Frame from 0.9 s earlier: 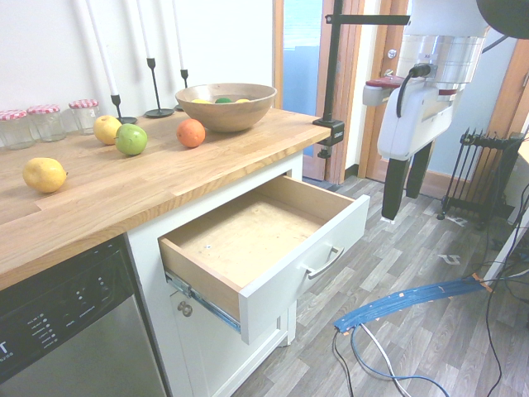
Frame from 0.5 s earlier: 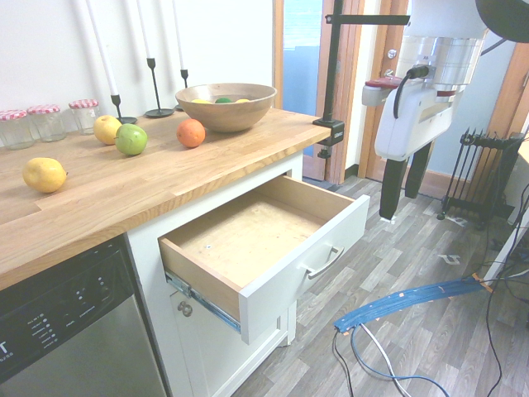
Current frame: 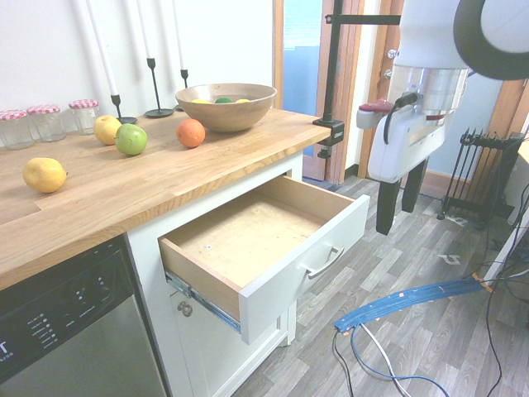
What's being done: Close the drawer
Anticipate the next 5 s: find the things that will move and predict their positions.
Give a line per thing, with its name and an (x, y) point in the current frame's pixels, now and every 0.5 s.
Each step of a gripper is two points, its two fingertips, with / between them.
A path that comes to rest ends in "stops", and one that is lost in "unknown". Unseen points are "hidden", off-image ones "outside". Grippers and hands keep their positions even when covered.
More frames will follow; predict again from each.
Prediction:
robot gripper: (382, 232)/(407, 211) (371, 251)/(397, 232) (364, 265)/(388, 245) (356, 279)/(380, 258) (348, 290)/(371, 268) (340, 291)/(362, 270) (338, 289)/(354, 274) (332, 291)/(341, 284) (329, 292)/(333, 290) (327, 285)/(331, 283) (321, 279)/(325, 278)

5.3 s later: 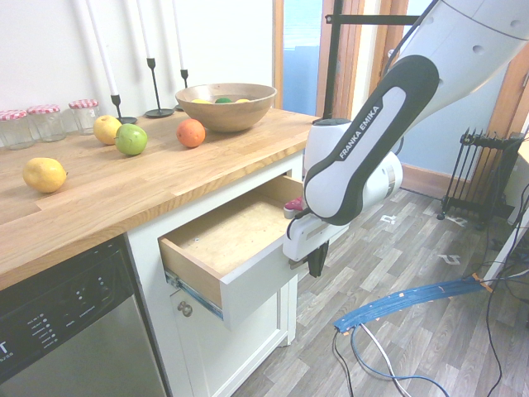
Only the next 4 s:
white wooden drawer: (252, 246) (244, 242) (236, 239) (230, 236) (226, 235) stops
robot gripper: (314, 276)/(318, 275) (297, 268)/(301, 267) (280, 260)/(284, 259) (269, 253)/(272, 252) (262, 249)/(266, 248) (258, 247)/(262, 246) (255, 249)/(262, 246) (253, 256)/(269, 247) (271, 263)/(296, 248)

